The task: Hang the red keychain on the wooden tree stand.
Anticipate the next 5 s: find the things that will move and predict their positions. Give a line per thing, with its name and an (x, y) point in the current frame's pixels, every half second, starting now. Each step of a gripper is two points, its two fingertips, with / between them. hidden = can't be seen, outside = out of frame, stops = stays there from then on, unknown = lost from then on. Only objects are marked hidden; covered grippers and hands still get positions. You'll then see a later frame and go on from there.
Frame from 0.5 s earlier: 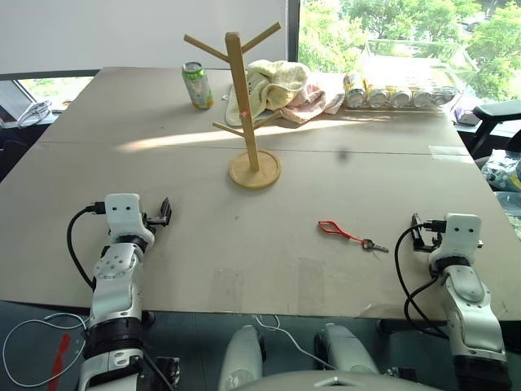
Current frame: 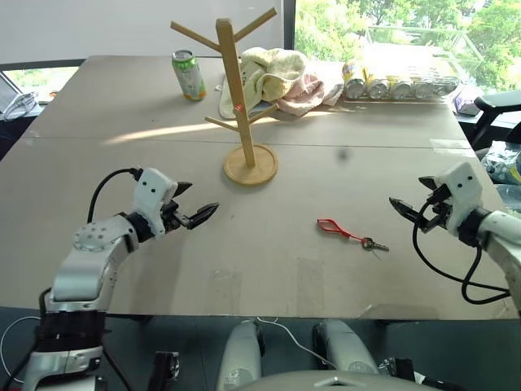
red keychain with keys: (353, 235) (353, 234) (354, 233) (355, 232) (334, 206) (308, 172) (290, 152) (271, 131) (260, 121) stops
left gripper: (193, 184)/(219, 204) (221, 193)/(238, 223) (248, 203)/(256, 243) (270, 210)/(271, 258) (264, 187)/(274, 233) (247, 166)/(268, 207) (215, 152)/(242, 189) (183, 138)/(217, 171) (164, 129)/(202, 160) (164, 129)/(202, 160) (172, 130)/(208, 162)
right gripper: (389, 198)/(418, 179) (372, 215)/(395, 193) (354, 232)/(372, 206) (343, 240)/(352, 221) (331, 210)/(335, 199) (314, 177)/(317, 172) (294, 156)/(297, 151) (273, 134)/(277, 129) (258, 121)/(262, 116) stops

